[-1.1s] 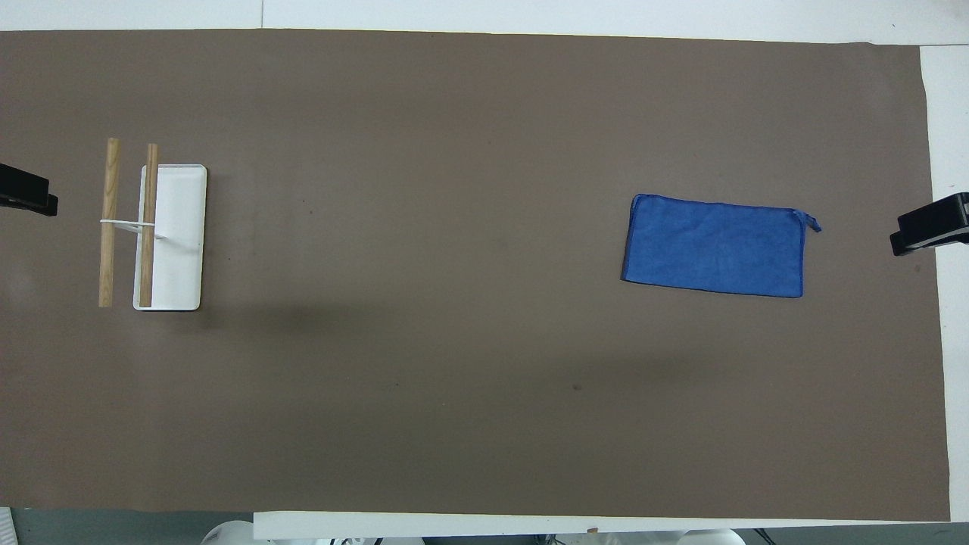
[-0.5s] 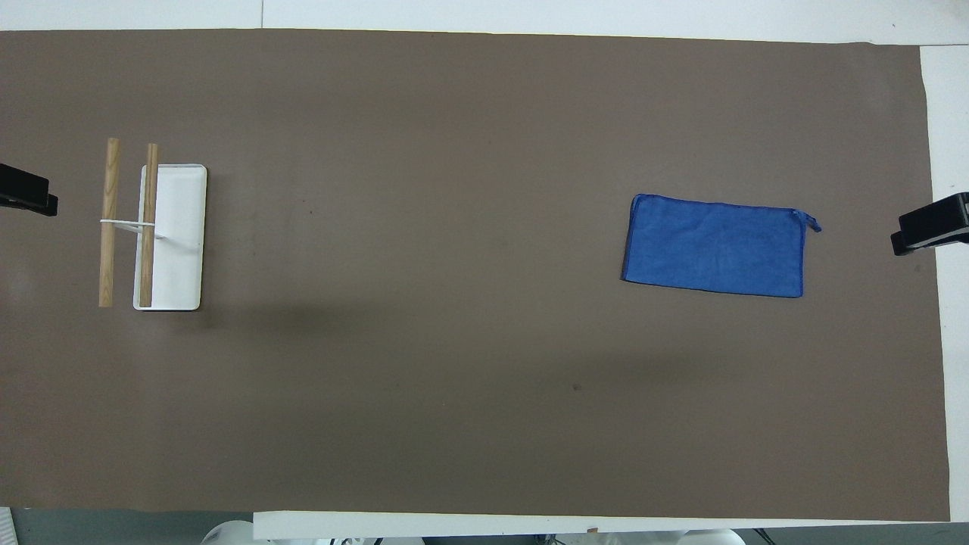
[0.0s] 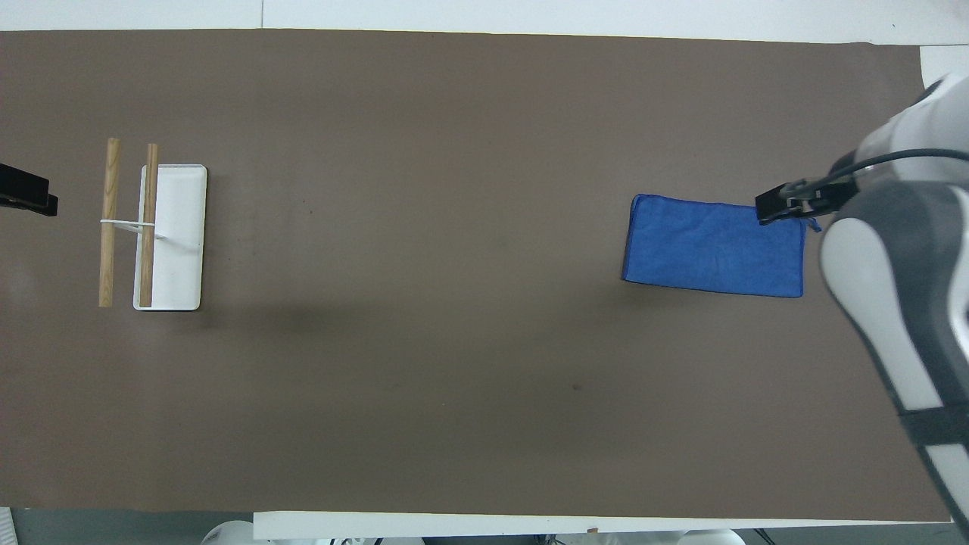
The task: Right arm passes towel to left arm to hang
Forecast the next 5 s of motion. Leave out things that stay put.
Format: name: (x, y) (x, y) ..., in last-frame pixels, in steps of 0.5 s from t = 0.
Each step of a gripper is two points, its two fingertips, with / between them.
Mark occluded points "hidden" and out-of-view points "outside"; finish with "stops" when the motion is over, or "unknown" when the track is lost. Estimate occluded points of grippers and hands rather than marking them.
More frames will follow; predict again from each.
blue towel: (715, 247) (715, 247) (715, 247) (715, 246) (715, 245) (687, 244) (585, 239) (439, 264) (348, 270) stops
robot's left gripper: (45, 206)/outside (45, 206)/outside (45, 206)/outside (45, 206)/outside (45, 206)/outside (45, 206)/outside (51, 207)/outside (77, 199)/outside (230, 174)/(193, 231) (281, 192)/(259, 250) (299, 216)/(282, 257)
robot's right gripper: (840, 212)/(768, 217) (752, 245)/(695, 248) (746, 255)/(699, 257) (739, 258)/(696, 261) (727, 257)/(714, 258) (722, 249)/(716, 250) (605, 227)/(600, 225) (440, 240)/(436, 235) (362, 252)/(359, 246) stops

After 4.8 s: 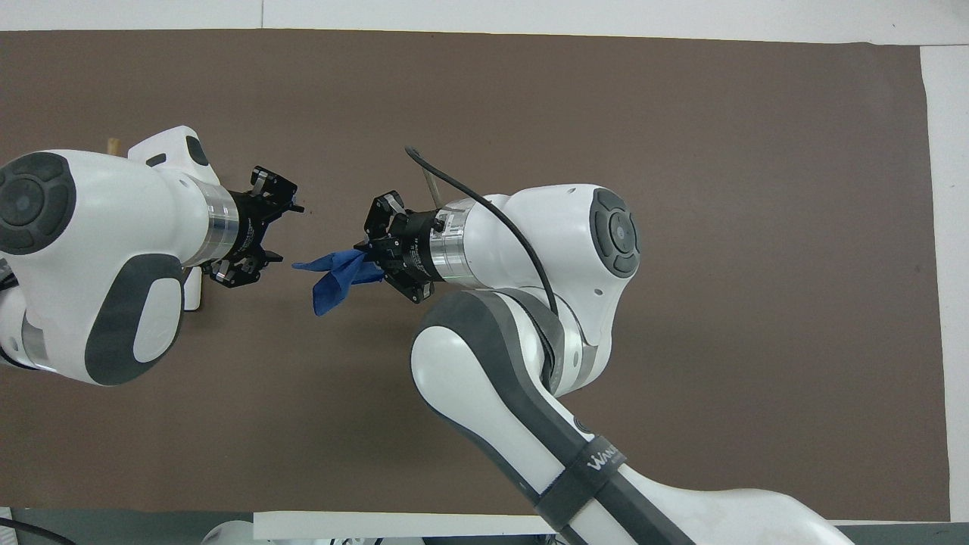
blue towel: (347, 272) (347, 273) (347, 274) (347, 276) (347, 276) (344, 278) (346, 275) (297, 232) (170, 218) (114, 215) (124, 216)
robot's left gripper: (293, 207)/(274, 252) (302, 220)/(284, 260) (306, 234)/(288, 272) (311, 248)/(291, 285) (313, 258)/(297, 288) (306, 270)/(305, 271) (304, 268)/(304, 269) (259, 212)/(259, 214) (83, 181)/(83, 182) outside (2, 192)/outside
robot's right gripper: (363, 256)/(360, 249) (363, 256)/(360, 250) (364, 256)/(361, 250) (364, 257)/(361, 251) (364, 257)/(362, 251) (364, 260)/(362, 254) (366, 265)/(360, 251) (477, 256)/(420, 229) (711, 185)/(636, 188) outside/(879, 245) outside/(876, 262)

